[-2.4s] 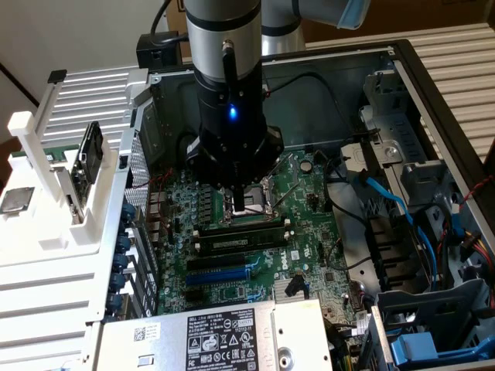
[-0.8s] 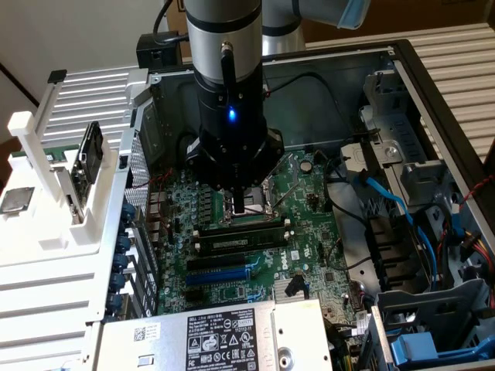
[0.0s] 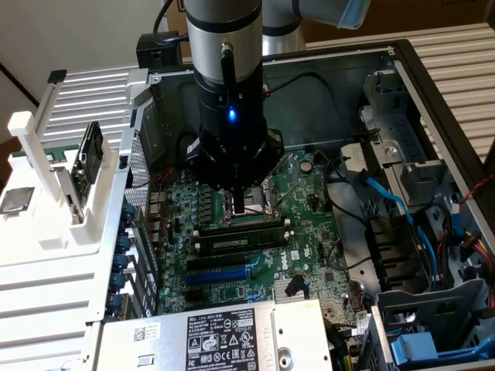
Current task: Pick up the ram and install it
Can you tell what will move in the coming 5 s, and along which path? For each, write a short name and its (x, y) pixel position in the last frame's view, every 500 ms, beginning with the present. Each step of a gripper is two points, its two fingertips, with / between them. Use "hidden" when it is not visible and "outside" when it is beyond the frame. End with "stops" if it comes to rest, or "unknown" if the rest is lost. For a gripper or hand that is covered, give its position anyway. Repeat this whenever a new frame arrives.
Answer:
black robot gripper: (237, 213)/(241, 213) (235, 214)/(239, 214) (232, 214)/(236, 214) (225, 215)/(230, 215) (221, 216)/(226, 216) (220, 216)/(225, 216) (220, 216)/(224, 216) (218, 216)/(223, 216) stops

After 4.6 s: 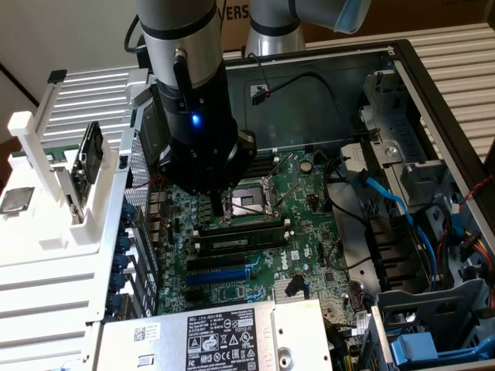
black robot gripper: (216, 216)/(220, 216) (216, 219)/(221, 219) (216, 222)/(221, 222) (216, 225)/(221, 225) (216, 228)/(221, 228) (216, 231)/(220, 231) (215, 234)/(220, 234) (215, 235)/(220, 235) (215, 236)/(220, 236) (215, 237)/(220, 237) (217, 232)/(222, 232)

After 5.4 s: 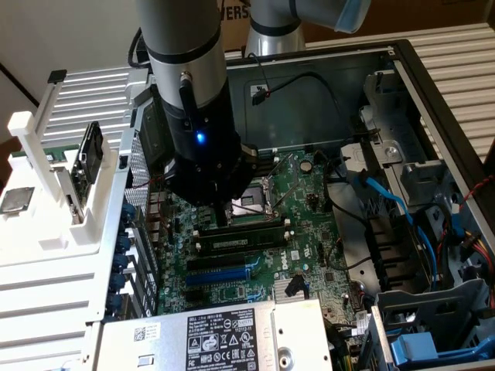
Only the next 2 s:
black robot gripper: (220, 226)/(224, 226) (227, 224)/(232, 224) (234, 222)/(239, 222) (239, 220)/(244, 220) (240, 220)/(245, 220)

